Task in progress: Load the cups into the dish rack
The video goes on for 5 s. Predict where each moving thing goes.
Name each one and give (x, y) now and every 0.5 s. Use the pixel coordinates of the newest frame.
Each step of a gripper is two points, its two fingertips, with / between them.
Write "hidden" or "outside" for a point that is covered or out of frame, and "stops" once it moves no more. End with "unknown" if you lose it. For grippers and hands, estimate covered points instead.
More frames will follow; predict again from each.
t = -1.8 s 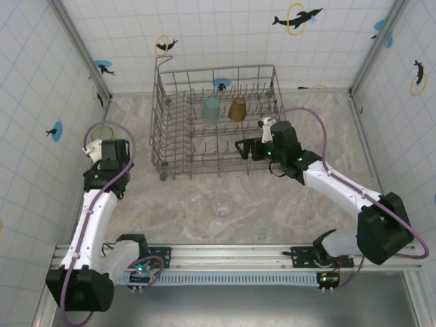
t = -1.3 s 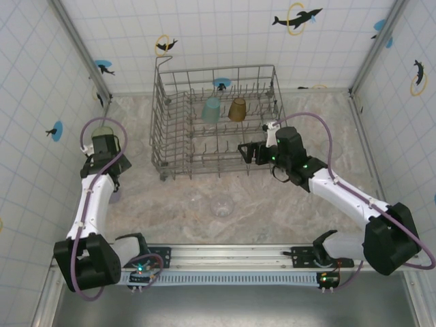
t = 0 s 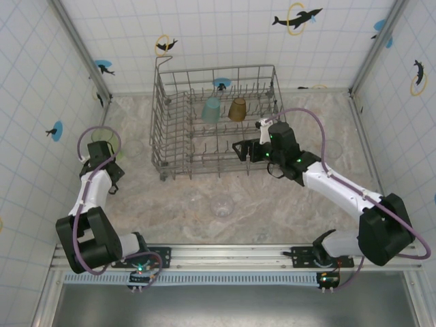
purple cup: hidden hidden hidden hidden hidden (106, 129) (135, 126) (165, 123) (190, 122) (203, 123) (208, 124)
robot's left gripper: (107, 179)/(108, 179) (107, 179)/(108, 178) (105, 171)/(106, 170) (107, 163)/(107, 162) (103, 142)/(104, 141) (112, 125)/(113, 125) (125, 114)/(125, 113) (153, 112)/(153, 112) (193, 121)/(193, 121) (205, 124)/(206, 124) (212, 126)/(213, 126)
robot's right gripper: (233, 146)/(254, 142) (232, 146)/(252, 142) (232, 146)/(252, 143) (230, 146)/(251, 144) (229, 145)/(250, 143) (227, 144)/(247, 143) (230, 141)/(248, 141) (230, 134)/(243, 136) (229, 127)/(238, 131) (222, 125)/(228, 131) (219, 112)/(222, 121)

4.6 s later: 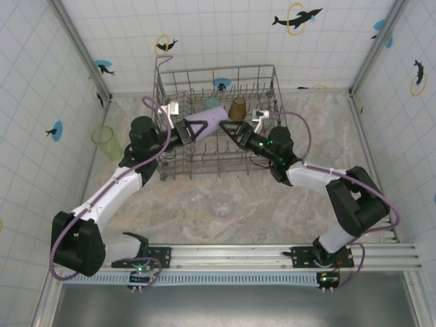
purple cup: (205, 123) (209, 124) (213, 124) (225, 119) (236, 114) (244, 109) (253, 105) (261, 101) (260, 104) stops
robot's left gripper: (207, 124)/(207, 124) (213, 126)/(214, 126) (214, 126)/(215, 126) (207, 122)/(217, 120) (179, 113)/(197, 109) (136, 112)/(154, 102) (133, 136)/(151, 126) (123, 137)/(140, 126) (130, 137)/(146, 126) (135, 136)/(148, 126) (139, 136)/(151, 125)
robot's right gripper: (221, 123)/(227, 130) (220, 111)/(222, 120) (225, 107)/(225, 114) (234, 102)/(237, 108) (244, 97)/(253, 102) (253, 90)/(266, 93) (259, 89)/(275, 91) (259, 86)/(276, 86) (258, 90)/(274, 90) (254, 95)/(270, 94) (254, 90)/(269, 89)

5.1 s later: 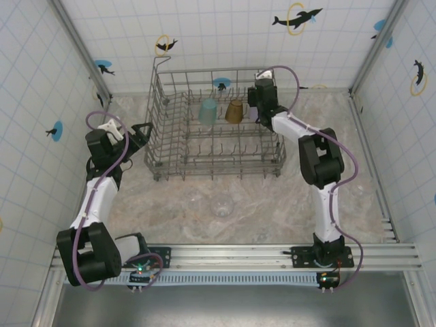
robot's left gripper: (139, 136)/(151, 125) (131, 137)/(142, 124) (125, 143)/(137, 128) (120, 146)/(133, 131) (116, 150)/(130, 134) (111, 152)/(125, 135) (98, 148)/(114, 130) (92, 142)/(110, 127) (93, 147)/(113, 137) (95, 144)/(116, 138) (96, 141)/(117, 137)
robot's right gripper: (254, 88)/(269, 87) (254, 94)/(270, 93) (247, 98)/(270, 98) (250, 90)/(274, 90) (249, 93)/(273, 93) (249, 110)/(273, 109) (254, 121)/(278, 120) (259, 133)/(283, 132) (260, 139)/(283, 139) (270, 157)/(292, 157) (272, 157)/(294, 158)

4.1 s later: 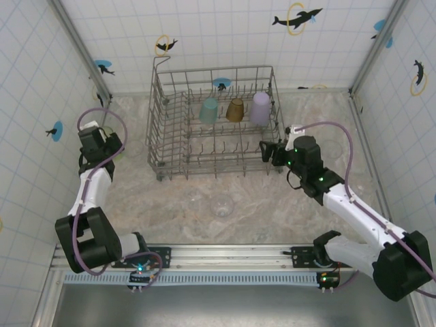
translucent green cup: (107, 143) (107, 143) (107, 143) (107, 143) (107, 143) (107, 143) (106, 144) (109, 146) (116, 142) (117, 135) (118, 128)
robot's left gripper: (93, 147)/(113, 137) (93, 141)/(114, 135) (99, 140)/(117, 137) (100, 136)/(115, 133) (110, 142)/(113, 141) (113, 146)/(114, 146) (110, 142)/(111, 141) (117, 145)/(118, 145) (126, 141)/(126, 141) (126, 135)/(127, 135) (127, 129)/(127, 128)
robot's right gripper: (261, 142)/(284, 142) (271, 157)/(293, 158) (271, 157)/(293, 158) (270, 158)/(292, 159) (271, 157)/(293, 159) (271, 156)/(293, 158) (270, 149)/(292, 151) (260, 142)/(282, 143) (238, 137)/(259, 137) (221, 133)/(242, 132) (215, 133)/(234, 132)

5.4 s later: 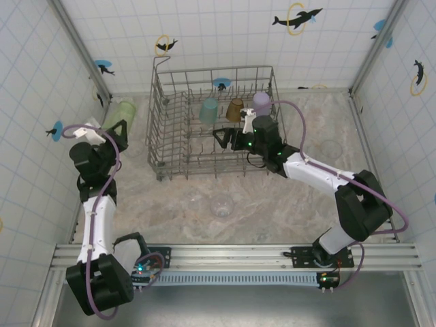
translucent green cup: (119, 121) (128, 110) (171, 104) (197, 117) (204, 119) (208, 123) (216, 118) (226, 117) (229, 123) (222, 125) (212, 122)
robot's left gripper: (124, 122)/(124, 121) (131, 110)/(131, 109) (172, 106)/(172, 106) (198, 116)/(198, 116) (204, 119)/(204, 119) (211, 123)/(211, 123) (212, 121)/(215, 121) (208, 122)/(215, 123) (185, 112)/(203, 111) (151, 105)/(170, 100) (133, 110)/(153, 103)
robot's right gripper: (214, 132)/(232, 132) (215, 127)/(232, 128) (223, 126)/(238, 129) (228, 118)/(239, 122) (226, 112)/(230, 121) (219, 108)/(221, 117) (224, 103)/(225, 112) (241, 101)/(246, 108) (237, 111)/(246, 116) (223, 113)/(236, 115) (205, 115)/(221, 113)

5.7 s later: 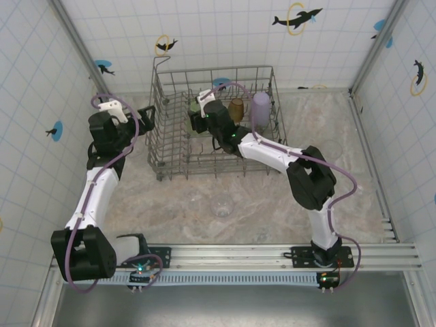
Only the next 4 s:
translucent green cup: (197, 119) (197, 122) (196, 125) (197, 129) (198, 131) stops
robot's right gripper: (190, 111)/(206, 105) (189, 114)/(204, 107) (188, 117)/(203, 111) (185, 120)/(206, 112) (183, 117)/(205, 109) (186, 106)/(210, 99) (215, 106)/(240, 101) (236, 112)/(261, 109) (245, 119)/(271, 117)

